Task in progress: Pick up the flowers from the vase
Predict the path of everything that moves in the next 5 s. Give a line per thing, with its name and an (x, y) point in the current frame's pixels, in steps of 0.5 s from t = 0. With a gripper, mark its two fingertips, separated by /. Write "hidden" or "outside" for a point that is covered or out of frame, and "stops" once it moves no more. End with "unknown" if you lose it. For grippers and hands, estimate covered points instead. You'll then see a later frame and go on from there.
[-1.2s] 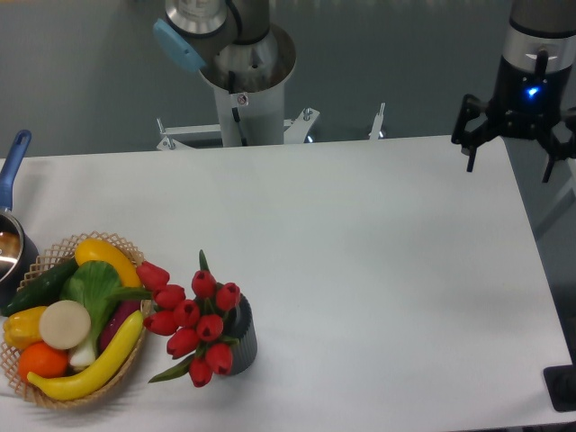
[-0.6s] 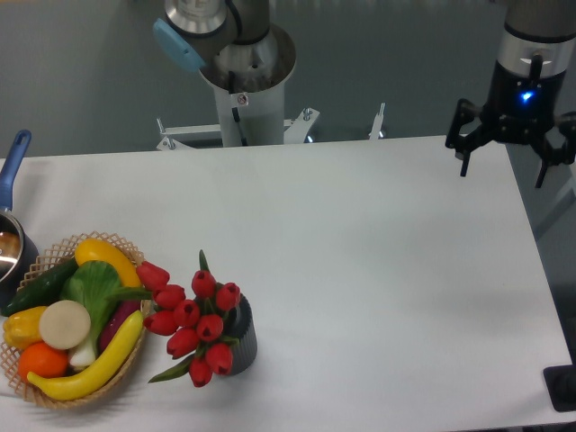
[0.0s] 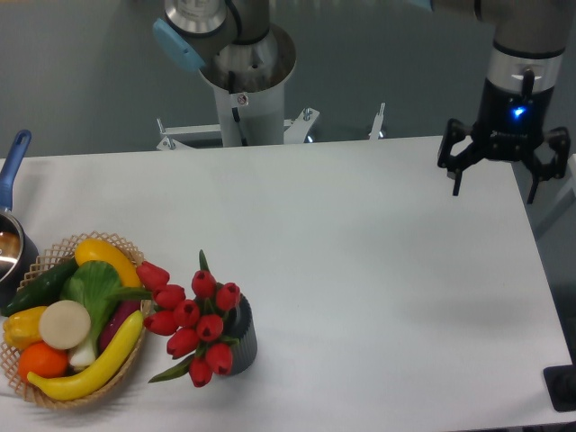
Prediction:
gripper: (525, 198)/(458, 192) (489, 226)/(425, 216) (464, 271)/(399, 262) (401, 294)/(341, 269) (322, 308)/(272, 273) (287, 311)/(241, 271) (263, 311)/(223, 269) (235, 318)/(199, 273) (228, 323)/(193, 278) (224, 338)/(189, 291) (214, 334)/(192, 304)

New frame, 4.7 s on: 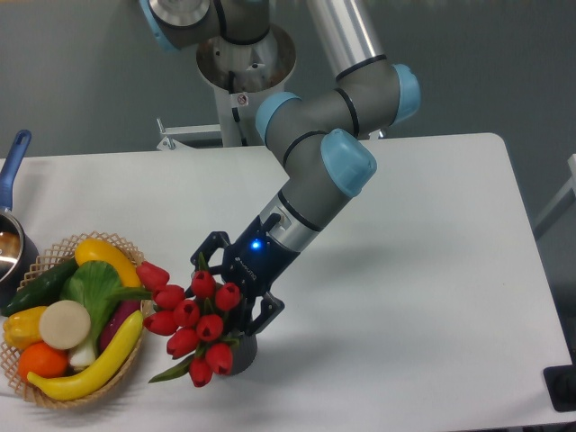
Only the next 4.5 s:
red tulip bouquet: (191, 322) (190, 321) (188, 319) (190, 303) (189, 283) (185, 264) (192, 237) (257, 234) (338, 241) (419, 248)
gripper: (223, 338)/(189, 292) (213, 333)/(192, 305) (212, 331)/(192, 305) (210, 321)/(187, 293) (211, 304)/(185, 276) (201, 289)/(174, 260) (208, 267)/(178, 238) (250, 256)/(215, 229) (391, 263)/(352, 243) (431, 275)/(392, 256)

